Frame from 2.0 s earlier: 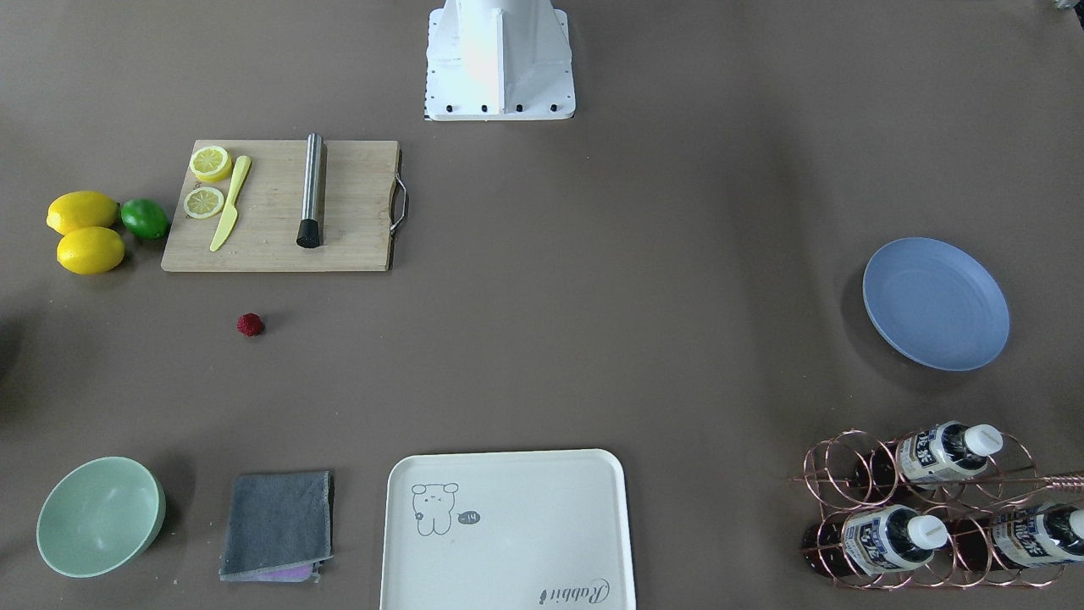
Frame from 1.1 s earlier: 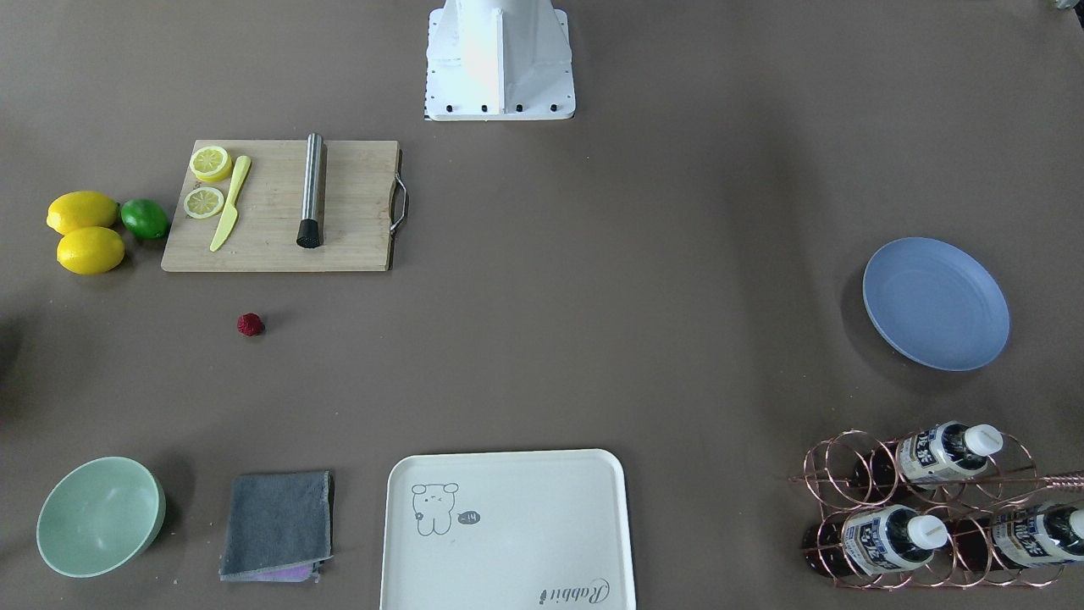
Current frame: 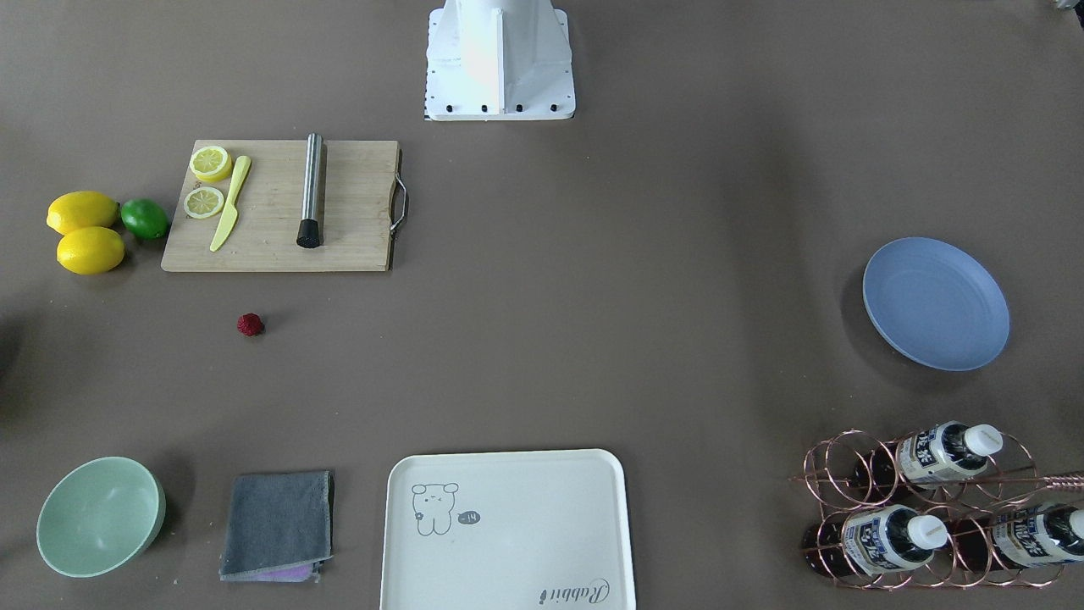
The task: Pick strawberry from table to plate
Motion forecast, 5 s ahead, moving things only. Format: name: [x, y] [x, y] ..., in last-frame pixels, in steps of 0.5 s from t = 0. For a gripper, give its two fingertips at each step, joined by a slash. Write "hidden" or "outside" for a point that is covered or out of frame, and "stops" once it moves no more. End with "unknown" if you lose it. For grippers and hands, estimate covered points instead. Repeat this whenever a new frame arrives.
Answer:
blue plate: [937, 303] [937, 303] [937, 303] [937, 303] [937, 303] [937, 303] [936, 303] [929, 302] [903, 302] [787, 306] [670, 309]
robot's left gripper: outside outside outside outside [1079, 302]/[1026, 294] [1041, 307]/[992, 300] [1016, 309]/[981, 303] [1005, 309]/[982, 305] [982, 308]/[980, 307] [923, 295]/[921, 295] [768, 302]/[766, 301]
robot's right gripper: outside outside outside outside [19, 323]/outside [28, 323]/outside [24, 326]/outside [21, 328]/outside [21, 328]/outside [26, 326]/outside [55, 334]/outside

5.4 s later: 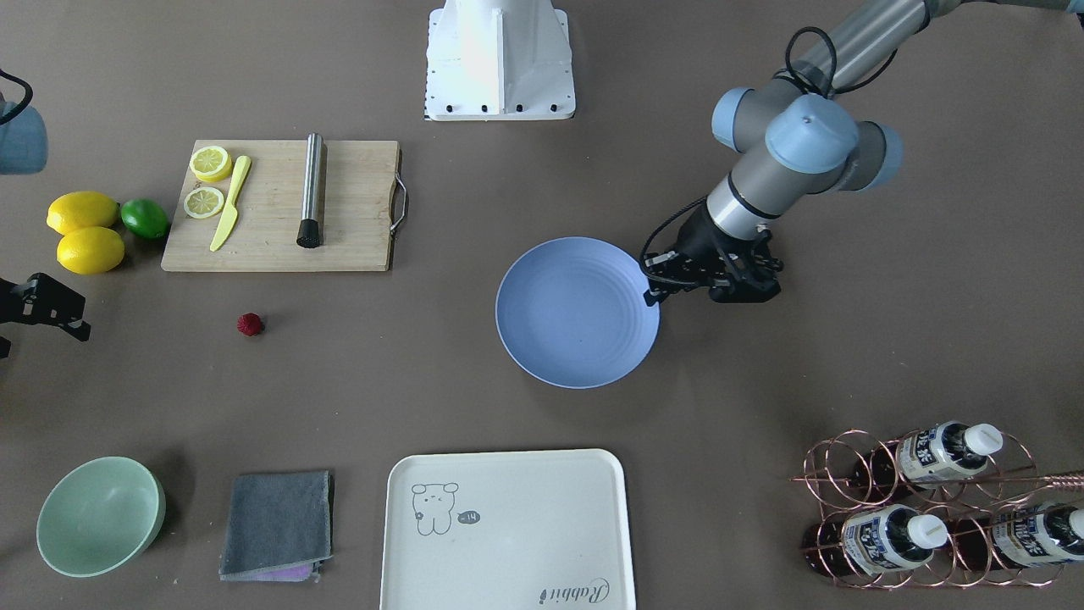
blue plate: [578, 312] [526, 311] [507, 311] stops
red strawberry: [251, 324] [251, 324] [251, 324] [251, 324] [251, 324] [251, 324] [251, 324] [257, 320] [270, 314] [333, 299] [406, 283]
robot's left gripper: [650, 303]/[648, 303] [580, 298]/[578, 298] [583, 303]/[567, 303] [660, 306]/[610, 305] [719, 310]/[665, 306] [726, 310]/[672, 306] [726, 311]/[672, 307] [725, 310]/[671, 305] [725, 308]/[670, 304] [772, 308]/[718, 304] [968, 305]/[909, 300]
robot's right gripper: [83, 336]/[10, 351] [110, 338]/[38, 353] [123, 339]/[51, 354] [167, 338]/[98, 351] [225, 339]/[159, 344] [253, 332]/[191, 334] [268, 326]/[210, 328] [271, 324]/[223, 326] [275, 319]/[254, 321] [341, 305]/[319, 306] [428, 278]/[406, 278]

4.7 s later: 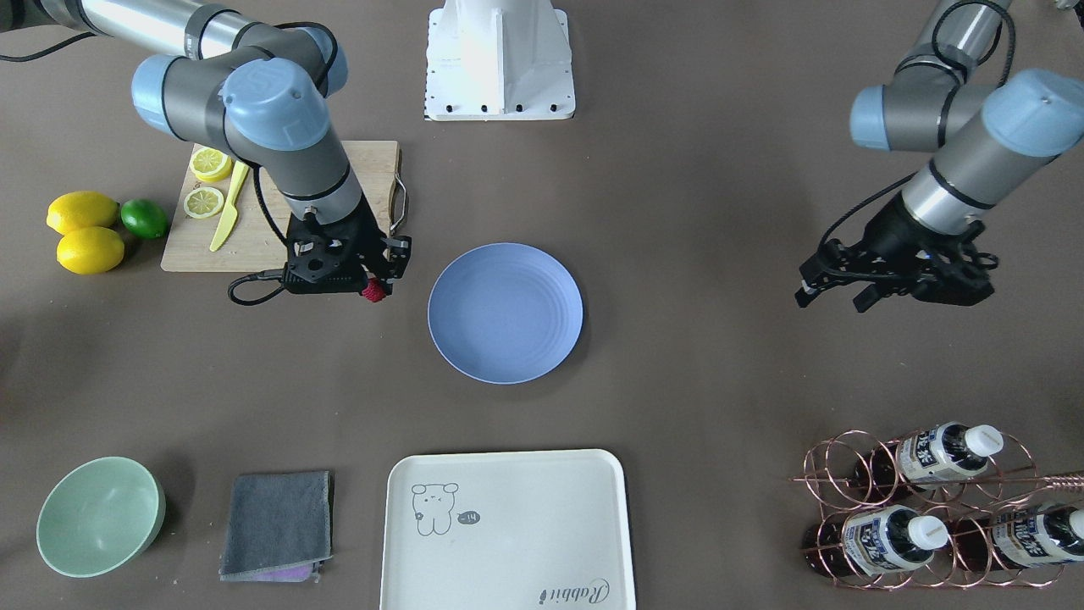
red strawberry: [374, 290] [432, 278] [473, 278] [486, 297] [499, 316] stops
robot's left gripper: [851, 309]/[797, 304] [1060, 297]/[995, 293] outside outside outside outside outside outside outside stops
robot's right gripper: [386, 292]/[364, 293] [452, 273]/[431, 274] [496, 278]/[475, 278] [517, 297]/[497, 296] [513, 326]/[492, 325] [516, 320]/[496, 320] [515, 318]/[495, 317] [530, 317]/[479, 317] [488, 344]/[420, 346] [261, 364]/[176, 373] outside

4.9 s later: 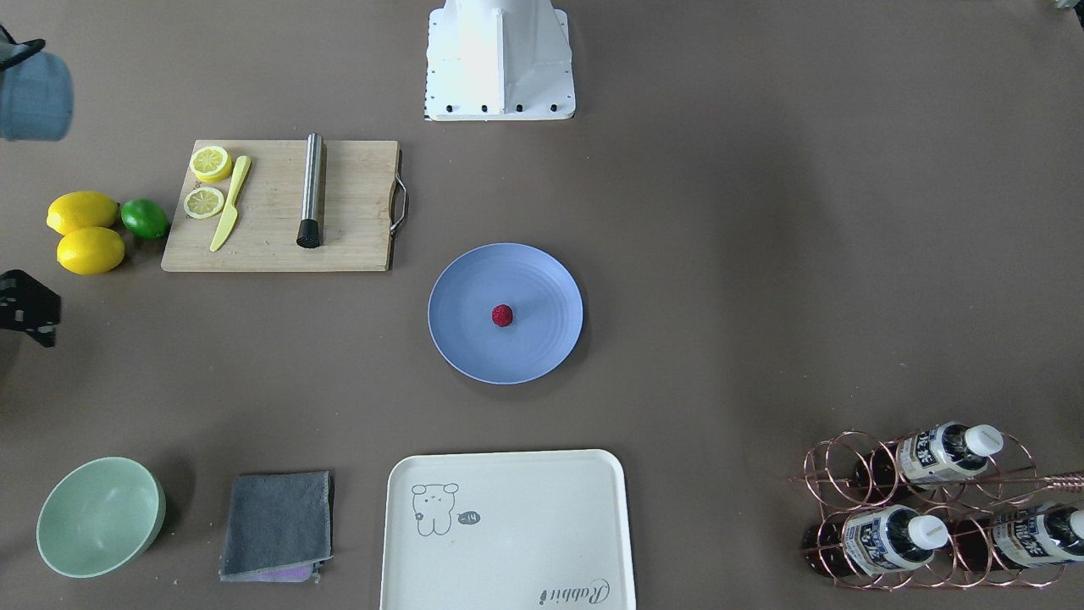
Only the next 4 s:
robot's right gripper: [50, 339]/outside outside outside stops

